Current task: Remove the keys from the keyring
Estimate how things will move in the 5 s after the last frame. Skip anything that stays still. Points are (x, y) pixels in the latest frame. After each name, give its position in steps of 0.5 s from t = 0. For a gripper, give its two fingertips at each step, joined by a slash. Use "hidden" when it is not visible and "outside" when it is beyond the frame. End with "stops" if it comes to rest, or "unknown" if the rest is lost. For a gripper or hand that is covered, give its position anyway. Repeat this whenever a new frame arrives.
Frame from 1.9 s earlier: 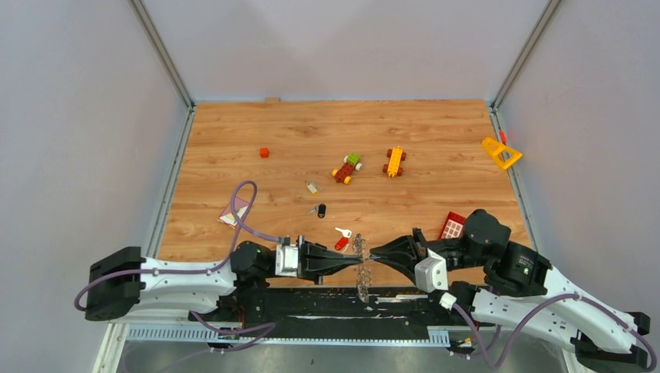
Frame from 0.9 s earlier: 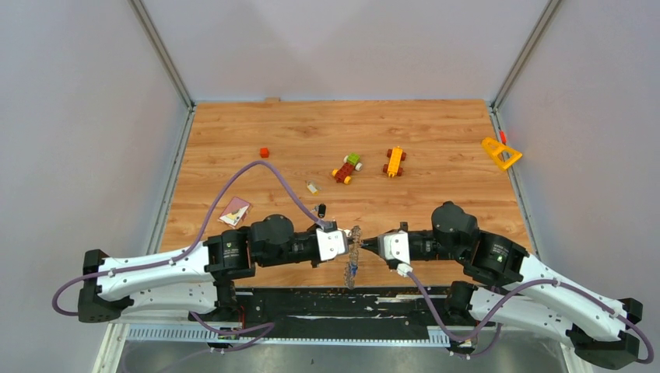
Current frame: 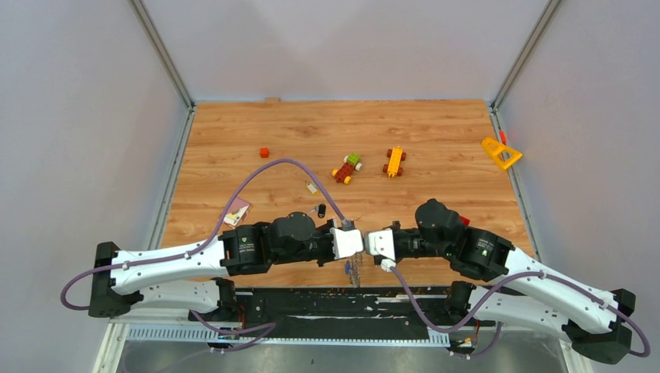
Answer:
large metal keyring with keys: (355, 258) (356, 254) (354, 252) (357, 256) (353, 253) (352, 245) (350, 237) (354, 240) (351, 242) (351, 246) (351, 247)
robot's right gripper: (357, 244)/(356, 242) (354, 245)/(354, 243) (355, 239)/(355, 237) (354, 237)/(354, 236) (353, 235)/(353, 233) (354, 227)/(354, 225) (353, 221)/(354, 220) (353, 223)/(353, 221) (353, 226)/(353, 224) stops

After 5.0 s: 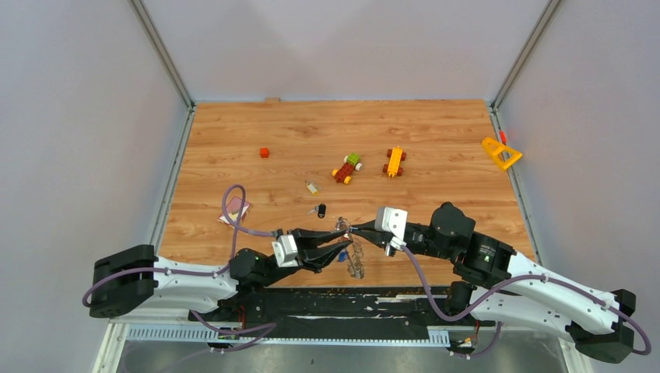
robot's left gripper: (348, 232)/(351, 239) (350, 235)/(352, 240) (349, 234)/(350, 237) (349, 234)/(349, 235) (344, 233)/(344, 233) (340, 228)/(340, 228) (346, 224)/(346, 224) (351, 226)/(351, 226) (353, 228)/(353, 228) (354, 229)/(354, 229) (354, 233)/(355, 234)

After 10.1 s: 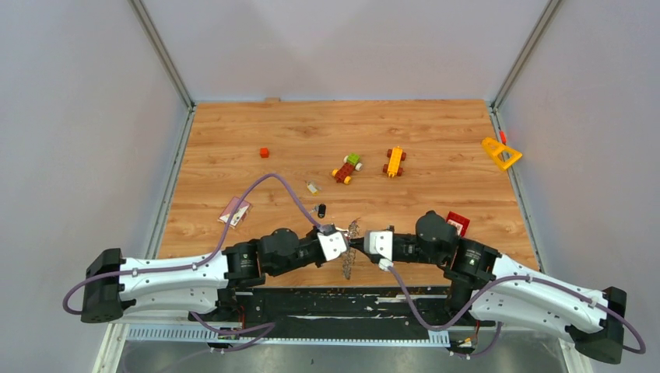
large metal keyring with keys: (351, 249) (353, 254) (357, 256) (358, 261) (352, 261) (350, 256) (355, 259) (355, 258) (352, 254) (347, 250) (349, 247)
robot's left gripper: (347, 233)/(350, 240) (336, 228)/(341, 239) (349, 244)/(351, 252) (349, 245)/(351, 252) (350, 247)/(350, 248) (351, 245)/(352, 250) (352, 244)/(354, 249) (353, 245)/(354, 248) (349, 243)/(349, 243) (346, 235)/(346, 235) (347, 231)/(347, 231)

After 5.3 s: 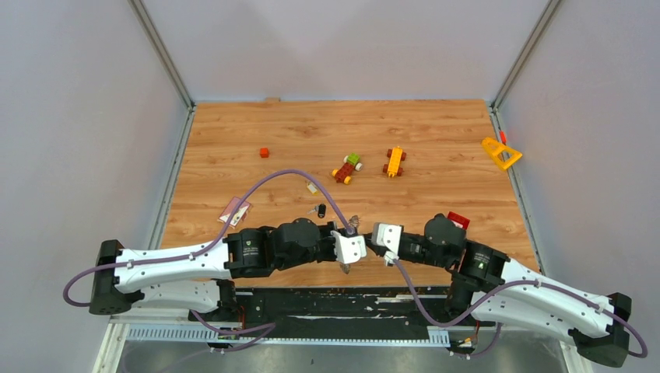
large metal keyring with keys: (350, 245) (349, 247) (345, 248) (347, 252) (343, 255) (339, 257) (346, 255) (344, 259) (346, 258) (351, 252) (351, 252)
robot's left gripper: (347, 232)/(347, 232) (345, 233)/(345, 233) (342, 235)/(342, 235) (342, 241)/(342, 241) (341, 245)/(341, 245) (341, 246)/(341, 246) (343, 233)/(346, 243) (342, 239)/(345, 247) (346, 239)/(348, 247) stops
robot's right gripper: (357, 239)/(357, 237) (351, 240)/(351, 238) (346, 238)/(346, 237) (343, 241)/(343, 239) (340, 247)/(340, 245) (340, 248)/(340, 247) (348, 241)/(348, 239) stops

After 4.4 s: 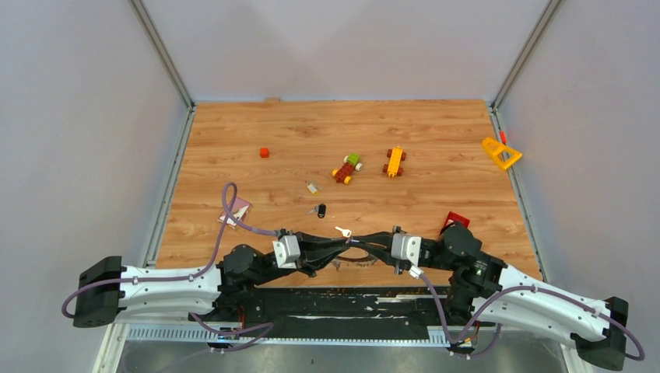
robot's left gripper: (347, 240)/(349, 244) (348, 240)/(350, 245) (340, 235)/(343, 242) (344, 241)/(346, 246) (345, 240)/(347, 246) (346, 240)/(348, 246) (346, 242)/(347, 244) (346, 243)/(346, 243) (341, 238)/(341, 238) stops

